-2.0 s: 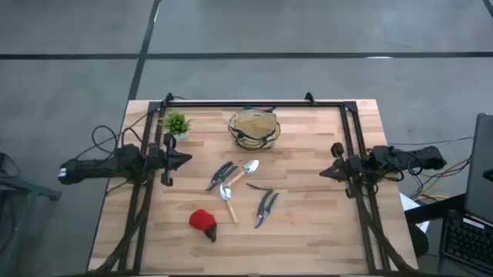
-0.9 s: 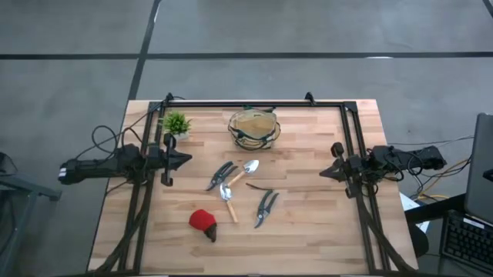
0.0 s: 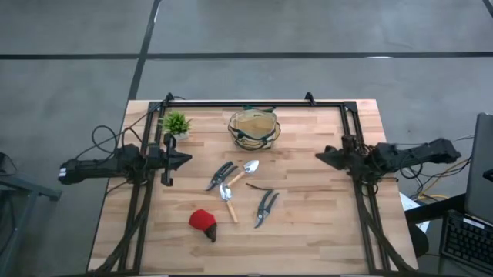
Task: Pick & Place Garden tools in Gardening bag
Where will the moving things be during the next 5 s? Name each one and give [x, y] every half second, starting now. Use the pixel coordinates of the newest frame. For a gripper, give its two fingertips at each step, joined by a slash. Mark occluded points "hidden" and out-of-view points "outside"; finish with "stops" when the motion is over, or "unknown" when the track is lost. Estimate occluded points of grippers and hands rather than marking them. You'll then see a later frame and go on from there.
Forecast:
green pruning shears with strap: [265, 208] [265, 208] [265, 208] [265, 208] [265, 208] [265, 208] [265, 208] [265, 209] [258, 201] [252, 193] [249, 193]
robot's right gripper: [314, 156]/[314, 156] [300, 160]/[300, 160] [273, 171]/[273, 171] [254, 182]/[259, 176] [244, 191]/[248, 183] [249, 186]/[253, 179] [250, 185]/[252, 182] [246, 188]/[246, 188] [242, 175]/[242, 175] [242, 165]/[242, 165] [240, 160]/[240, 160]

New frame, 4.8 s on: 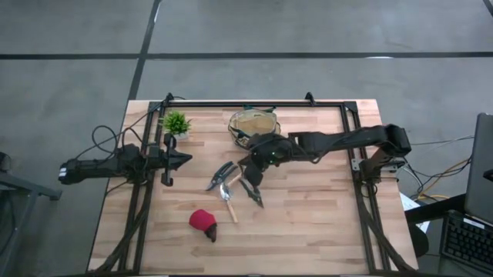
green pruning shears with strap: [252, 191] [243, 196] [243, 196] [243, 196] [243, 196] [243, 196] [243, 196] [242, 198] [239, 201] [233, 197] [230, 192]
narrow trowel with wooden handle: [229, 202] [229, 199] [229, 199] [229, 199] [229, 199] [229, 200] [229, 200] [230, 204] [232, 210] stops
robot's right gripper: [240, 163]/[240, 163] [240, 167]/[240, 167] [234, 185]/[235, 182] [213, 197]/[213, 188] [215, 199]/[214, 191] [218, 195]/[218, 187] [219, 194]/[219, 190] [222, 194]/[222, 194] [218, 191]/[218, 191] [212, 184]/[212, 184] [217, 176]/[217, 176]

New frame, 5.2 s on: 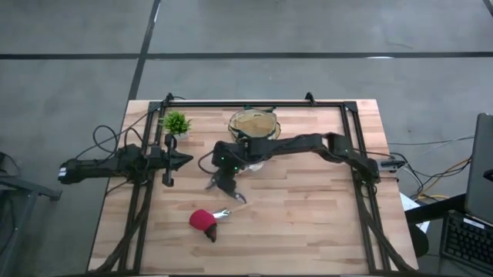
green pruning shears with strap: [230, 192] [230, 191] [230, 190] [230, 190] [231, 190] [234, 190] [236, 190] [242, 165] [248, 140] [261, 133] [272, 128]
robot's right gripper: [220, 174]/[220, 174] [212, 174]/[212, 174] [208, 186]/[210, 178] [205, 181]/[208, 171] [207, 185]/[210, 176] [212, 183]/[212, 183] [212, 177]/[212, 177] [223, 159]/[223, 159] [234, 133]/[234, 133] [247, 122]/[247, 122] [259, 112]/[259, 112]

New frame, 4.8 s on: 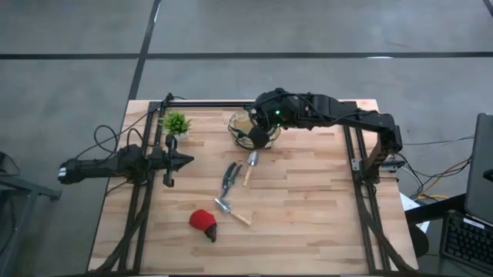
green pruning shears with strap: [267, 129] [280, 125] [284, 122] [285, 119] [279, 119] [278, 117] [280, 116] [279, 119] [275, 123] [273, 126] [272, 128]
robot's right gripper: [252, 117]/[252, 117] [275, 104]/[275, 104] [287, 100]/[287, 100] [280, 101]/[280, 101] [266, 103]/[266, 103] [265, 101]/[265, 101] [276, 101]/[276, 101] [274, 105]/[274, 105] [270, 108]/[270, 108] [265, 110]/[265, 110] [262, 119]/[262, 119]

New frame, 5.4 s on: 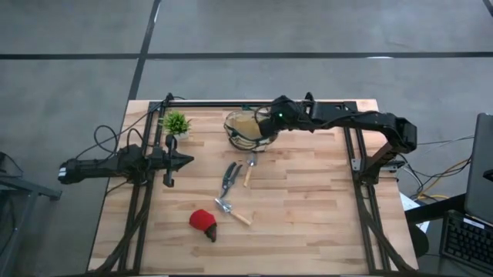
tan gardening bag with green trim: [251, 130] [249, 131] [249, 131] [250, 131] [250, 131] [250, 131] [250, 132] [249, 135] [249, 138] stops
robot's right gripper: [269, 120]/[269, 120] [260, 115]/[260, 115] [263, 121]/[263, 121] [255, 122]/[261, 119] [239, 118]/[245, 113] [233, 133]/[238, 128] [235, 139]/[237, 136] [246, 149]/[246, 149] [249, 153]/[249, 153] [247, 149]/[247, 147] [243, 147]/[245, 139]

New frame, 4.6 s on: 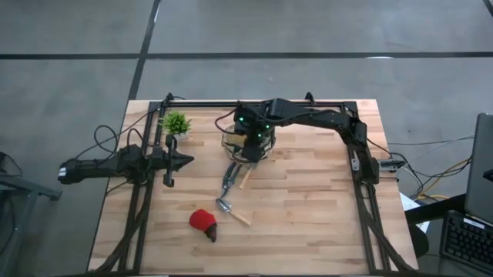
dark green pruning shears: [230, 179] [230, 179] [230, 179] [230, 179] [230, 179] [230, 179] [230, 179] [230, 179] [228, 180] [226, 179] [218, 169]
robot's left gripper: [194, 159]/[194, 160] [194, 159]/[194, 159] [188, 144]/[187, 144] [202, 158]/[203, 158] [215, 163]/[221, 166] [227, 165]/[234, 169] [229, 166]/[236, 171] [226, 168]/[233, 173] [229, 170]/[230, 172] [230, 178]/[231, 180] [220, 154]/[221, 155]
robot's right gripper: [246, 149]/[247, 146] [242, 145]/[244, 137] [242, 137]/[246, 128] [243, 140]/[246, 132] [250, 143]/[253, 136] [270, 135]/[271, 130] [301, 153]/[301, 152] [305, 154]/[305, 154] [306, 161]/[306, 160] stops

